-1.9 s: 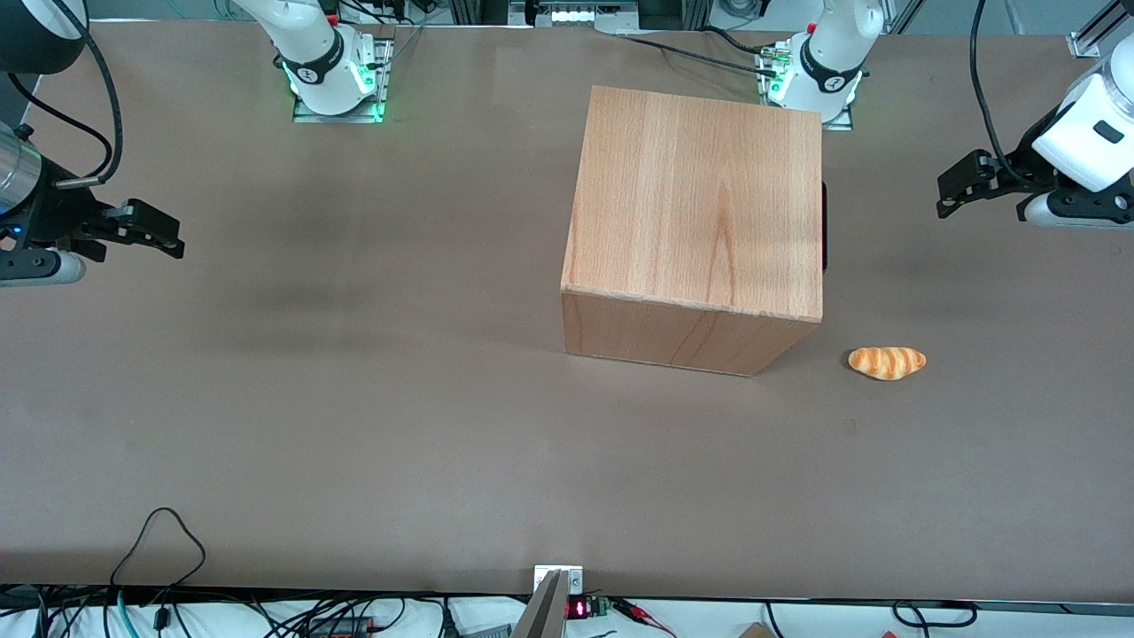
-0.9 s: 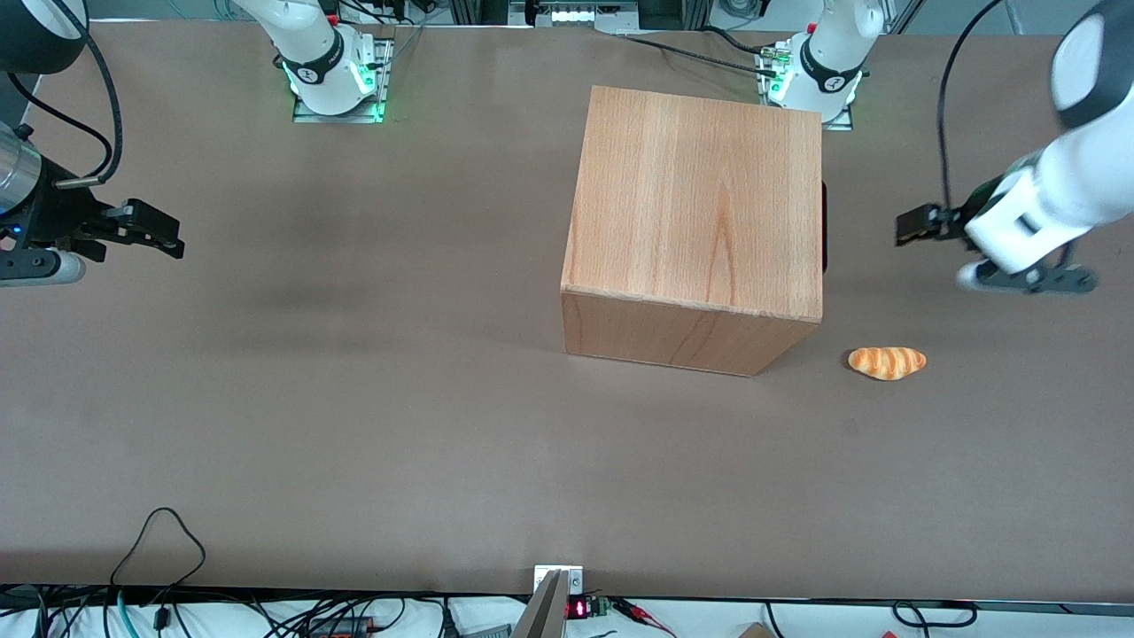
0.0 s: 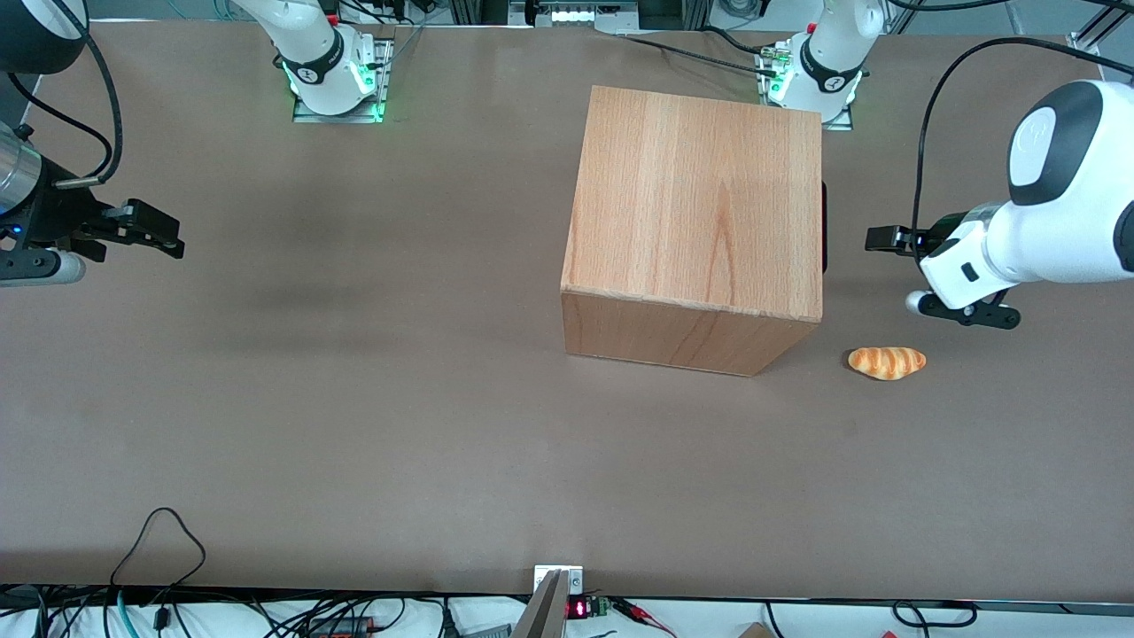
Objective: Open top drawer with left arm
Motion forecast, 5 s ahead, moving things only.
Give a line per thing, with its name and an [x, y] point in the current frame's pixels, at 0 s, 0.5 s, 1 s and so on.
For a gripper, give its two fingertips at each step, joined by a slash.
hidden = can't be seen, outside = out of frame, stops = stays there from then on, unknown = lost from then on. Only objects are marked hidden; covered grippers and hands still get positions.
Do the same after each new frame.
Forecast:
gripper: [869, 243]/[926, 253] [854, 227]/[908, 238] [837, 230]/[886, 242] [832, 226]/[880, 239] [828, 226]/[876, 238] [823, 229]/[870, 241] [820, 233]/[866, 246] [814, 238]/[860, 250] [815, 241]/[861, 254] [815, 250]/[861, 263] [816, 256]/[862, 269]

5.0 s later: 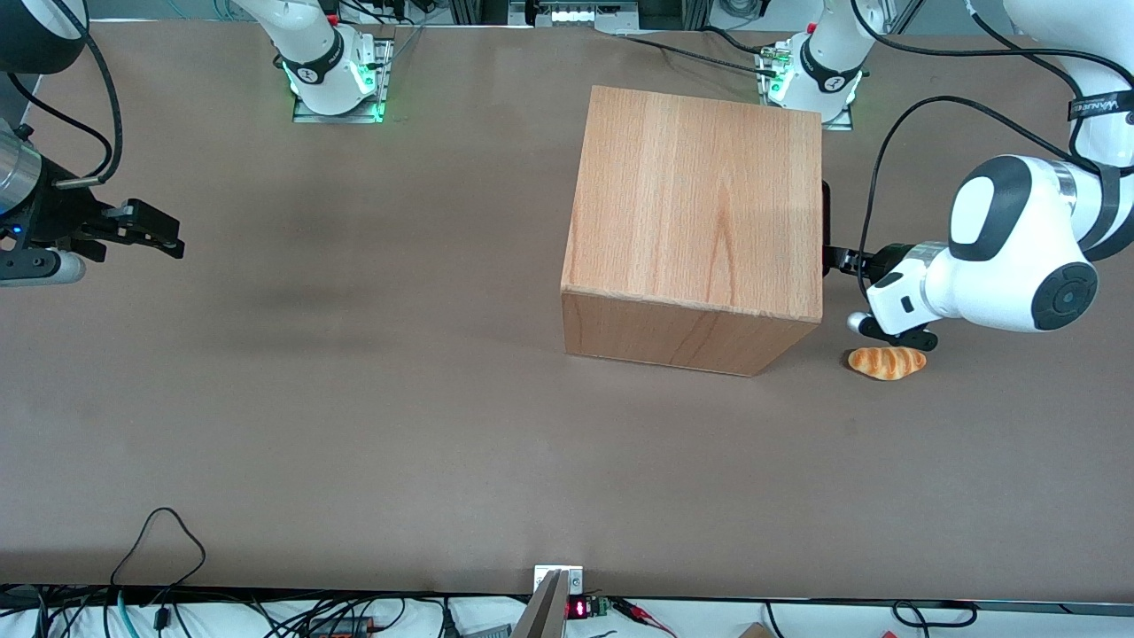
wooden top drawer: [728, 236] [746, 237] [780, 241] [828, 245] [856, 247] [873, 249] [890, 251] [900, 252] stops
gripper: [817, 256]/[863, 269] [834, 261]/[880, 272] [867, 268]/[912, 274] [916, 276]/[959, 281] [947, 280]/[989, 282] [982, 283]/[1024, 283] [986, 283]/[1027, 285] [996, 279]/[1037, 281] [1020, 269]/[1062, 273] [1054, 239]/[1102, 244] [1011, 210]/[1072, 216]

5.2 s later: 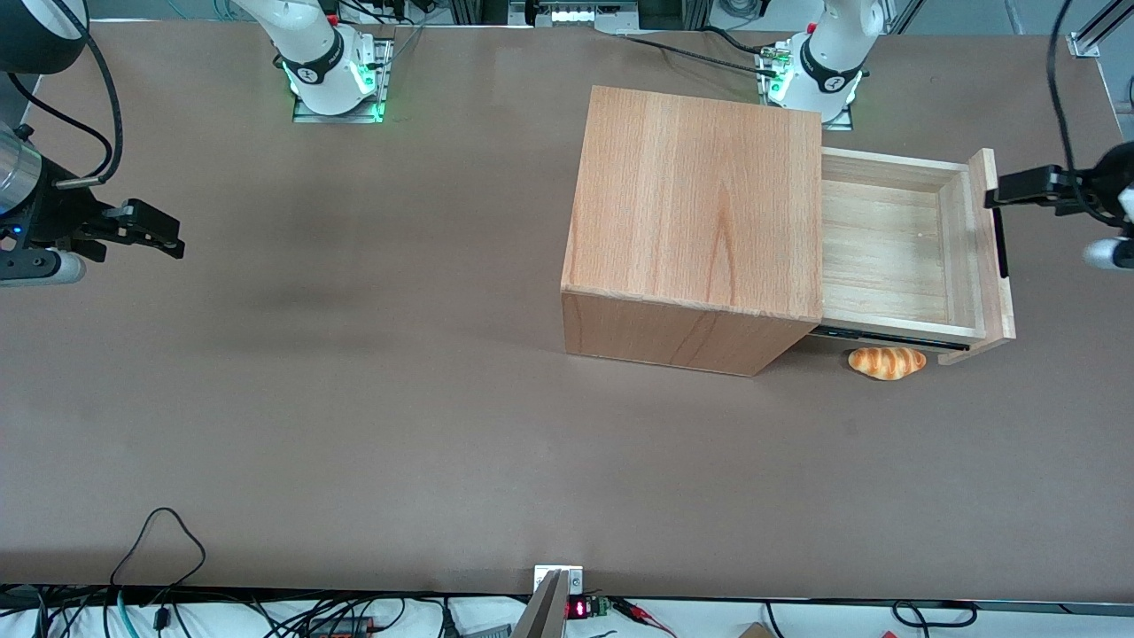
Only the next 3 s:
gripper: [989, 201]/[1054, 208] [958, 190]/[1027, 197] [946, 196]/[1015, 198] [940, 201]/[1008, 203] [941, 199]/[1011, 200] [952, 199]/[1023, 199] [952, 203]/[1023, 204]

